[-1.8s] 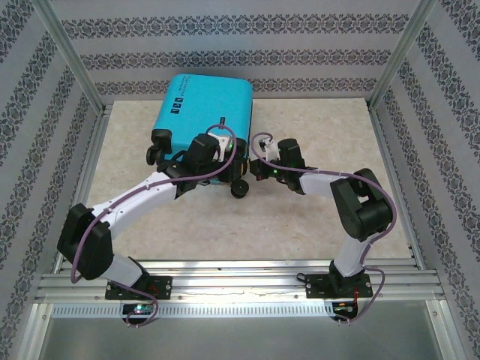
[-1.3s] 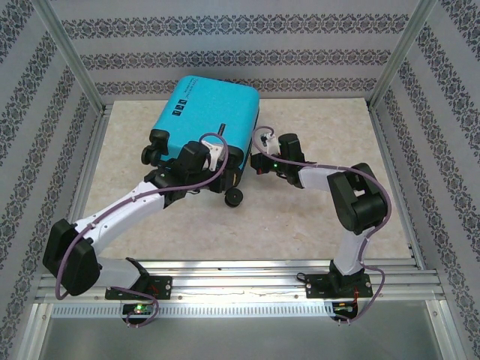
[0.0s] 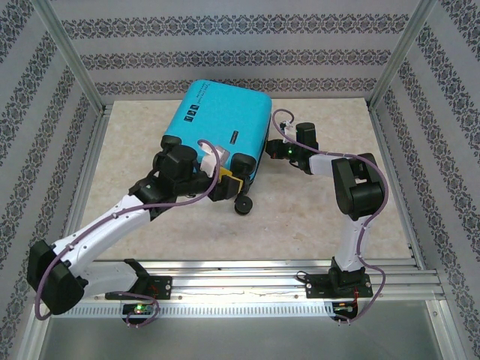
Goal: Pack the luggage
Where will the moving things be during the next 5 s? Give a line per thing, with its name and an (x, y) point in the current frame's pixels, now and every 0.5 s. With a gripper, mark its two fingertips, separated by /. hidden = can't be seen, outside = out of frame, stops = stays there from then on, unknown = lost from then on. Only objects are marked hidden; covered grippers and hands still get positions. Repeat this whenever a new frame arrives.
robot's left gripper: (232, 175)/(242, 183) (230, 178)/(246, 185) (233, 177)/(250, 183) (235, 178)/(251, 184) (236, 177)/(245, 181) (222, 183)/(230, 188) (212, 190)/(220, 196) (208, 194)/(216, 201) (199, 194)/(206, 200) (189, 192)/(199, 197) (156, 181)/(172, 178)
robot's right gripper: (266, 146)/(266, 146) (266, 146)/(266, 146) (266, 146)/(266, 146) (266, 146)/(266, 146) (267, 145)/(268, 145) (269, 153)/(269, 153) (271, 161)/(271, 161) (285, 153)/(285, 153) (282, 154)/(283, 154) (279, 157)/(279, 157) (276, 160)/(276, 160)

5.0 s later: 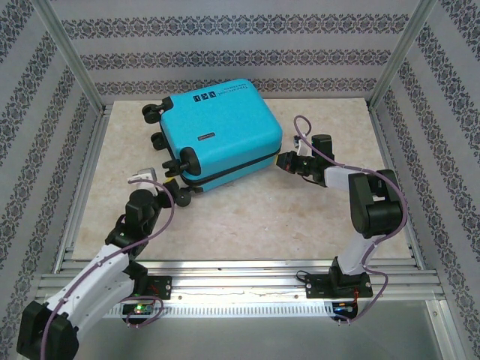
robot's left gripper: (155, 181)/(172, 178) (141, 168)/(157, 161) (144, 174)/(159, 165) (172, 196)/(180, 183) (178, 181)/(183, 167) (181, 175)/(185, 162) (182, 167)/(185, 159) (179, 158)/(182, 150) (174, 161)/(180, 155) (171, 165)/(176, 160) (153, 161)/(159, 154)
robot's right gripper: (276, 160)/(276, 160) (277, 161)/(277, 161) (277, 160)/(277, 160) (277, 160)/(277, 160) (277, 160)/(277, 160) (277, 159)/(277, 160) (277, 159)/(277, 159) (277, 160)/(277, 160) (278, 160)/(278, 160) (278, 158)/(278, 158) (260, 166)/(261, 166)

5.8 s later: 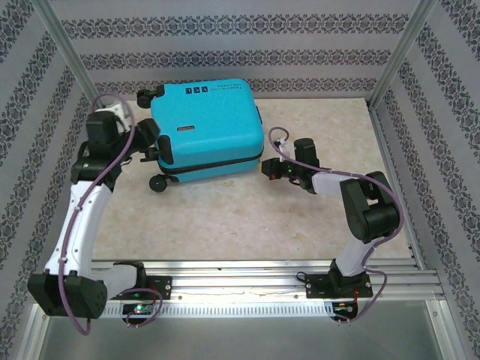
turquoise wheeled suitcase: (205, 130) (205, 130) (205, 130) (205, 130) (203, 132) (192, 137) (187, 140) (186, 139) (191, 137) (192, 135) (193, 134)
robot's left gripper: (138, 132)/(153, 125) (220, 115)/(240, 119) (243, 110)/(266, 117) (243, 115)/(266, 124) (242, 118)/(259, 127) (234, 129)/(249, 137) (225, 138)/(240, 146) (224, 137)/(239, 144) (217, 136)/(232, 141) (207, 136)/(227, 143) (233, 118)/(255, 128)
robot's right gripper: (260, 165)/(260, 165) (259, 165)/(259, 165) (258, 165)/(258, 165) (258, 166)/(259, 166) (256, 168)/(256, 168) (246, 177)/(246, 177) (243, 181)/(243, 181) (247, 178)/(247, 178) (254, 168)/(254, 168) (255, 164)/(255, 164) (255, 163)/(255, 163)

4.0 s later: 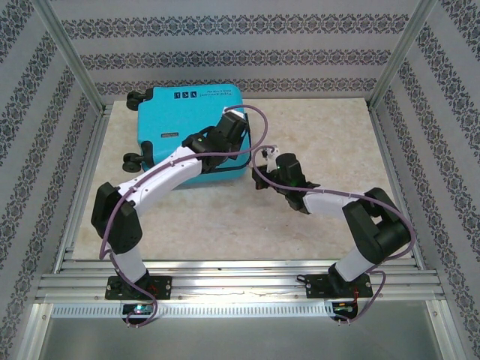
turquoise wheeled suitcase: (191, 137) (192, 135) (193, 134) (191, 135) (182, 140) (173, 145) (175, 144) (176, 145) (172, 145) (169, 145) (169, 144)
robot's left gripper: (217, 136)/(232, 141) (207, 136)/(227, 144) (233, 118)/(255, 128) (232, 121)/(249, 131) (213, 145)/(229, 154) (208, 147)/(225, 155) (207, 143)/(223, 150) (203, 141)/(218, 146) (195, 141)/(212, 146) (197, 145)/(216, 151) (200, 143)/(219, 149)
robot's right gripper: (254, 168)/(254, 168) (255, 164)/(255, 164) (255, 163)/(255, 163) (253, 165)/(253, 165) (234, 186)/(234, 186) (231, 185)/(232, 185) (237, 180)/(237, 180) (258, 164)/(258, 164) (236, 182)/(240, 180) (225, 182)/(231, 177) (222, 179)/(225, 176)

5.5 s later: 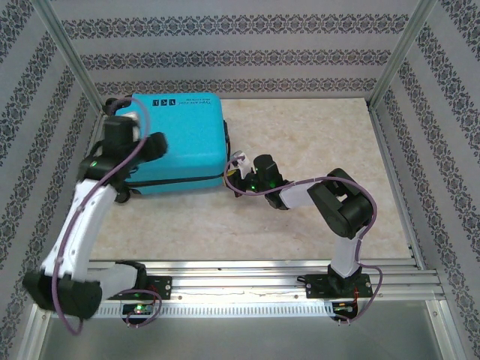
turquoise wheeled suitcase: (168, 144) (168, 144) (170, 145) (170, 145) (171, 143) (178, 139) (185, 134) (185, 133) (180, 133) stops
robot's left gripper: (140, 147)/(162, 141) (106, 175)/(114, 157) (112, 173)/(115, 154) (109, 170)/(111, 155) (111, 161)/(111, 152) (117, 147)/(112, 140) (126, 145)/(120, 138) (128, 147)/(123, 139) (121, 148)/(115, 140) stops
robot's right gripper: (223, 177)/(223, 177) (224, 178)/(224, 178) (225, 179)/(225, 179) (225, 180)/(226, 180) (225, 180)/(225, 180) (228, 176)/(228, 176) (239, 168)/(239, 168) (248, 160)/(248, 160) (249, 155)/(250, 155) (234, 171)/(238, 168) (231, 164)/(236, 161)

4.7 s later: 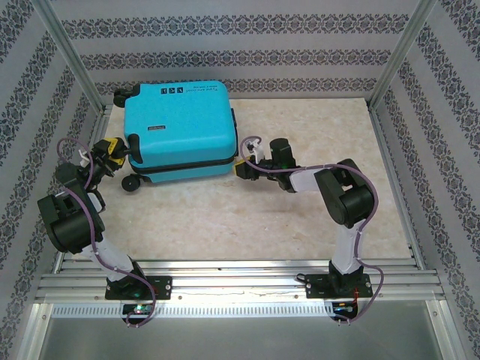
turquoise wheeled suitcase: (179, 132) (179, 132) (178, 132) (180, 133) (184, 135) (186, 136) (186, 135) (186, 136) (187, 142) (189, 146) (189, 146)
robot's left gripper: (121, 147)/(115, 139) (121, 146)/(114, 139) (121, 146)/(114, 139) (120, 146)/(111, 135) (108, 128)/(104, 114) (115, 138)/(116, 124) (139, 145)/(151, 136) (137, 142)/(150, 134) (133, 136)/(148, 129) (185, 130)/(204, 132) (206, 141)/(223, 149)
robot's right gripper: (233, 167)/(237, 164) (231, 165)/(235, 162) (233, 162)/(233, 162) (236, 167)/(237, 167) (239, 164)/(243, 161) (250, 151)/(255, 150) (243, 118)/(249, 117) (239, 129)/(244, 129) (228, 170)/(233, 166) (230, 203)/(237, 198) (224, 204)/(232, 198)

